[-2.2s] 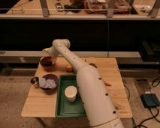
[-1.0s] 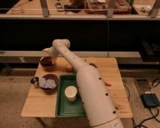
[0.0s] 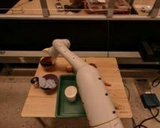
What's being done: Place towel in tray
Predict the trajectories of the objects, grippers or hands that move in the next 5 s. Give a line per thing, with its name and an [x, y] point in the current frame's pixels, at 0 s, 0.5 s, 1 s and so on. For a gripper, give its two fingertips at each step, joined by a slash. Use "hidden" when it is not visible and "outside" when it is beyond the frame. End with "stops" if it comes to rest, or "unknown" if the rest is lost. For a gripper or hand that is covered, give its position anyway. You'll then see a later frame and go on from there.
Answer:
robot's right gripper: [52, 62]/[42, 51] [51, 59]/[41, 49] [51, 59]/[40, 49] [51, 59]/[40, 49] [50, 61]/[38, 51] [50, 65]/[36, 56] [51, 70]/[36, 62] [56, 74]/[39, 70] [56, 74]/[40, 71] [54, 75]/[39, 72] [51, 76]/[39, 74]

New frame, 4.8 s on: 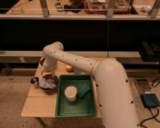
light blue towel: [47, 83] [47, 84] [47, 84] [47, 84] [51, 84] [53, 82] [54, 76] [61, 75] [66, 77] [71, 79] [75, 81]
purple bowl: [49, 83] [49, 83] [49, 83] [50, 83] [55, 82] [57, 82] [53, 81] [48, 81] stops
green tray: [76, 96] [76, 96] [76, 96] [77, 96] [80, 97] [82, 97] stops
white cup: [71, 93] [71, 93] [71, 93] [72, 93] [76, 93] [79, 93] stops
teal sponge: [83, 90] [83, 90] [83, 90] [84, 91] [89, 92] [92, 93] stops
robot's right gripper: [53, 75]/[40, 73] [50, 79]/[38, 78] [48, 84]/[36, 83] [47, 84]/[40, 84] [49, 83]/[44, 82] [51, 81]/[46, 80] [53, 71]/[48, 69] [57, 68]/[52, 65] [64, 71]/[59, 68] [71, 75]/[67, 72] [77, 78]/[73, 75]

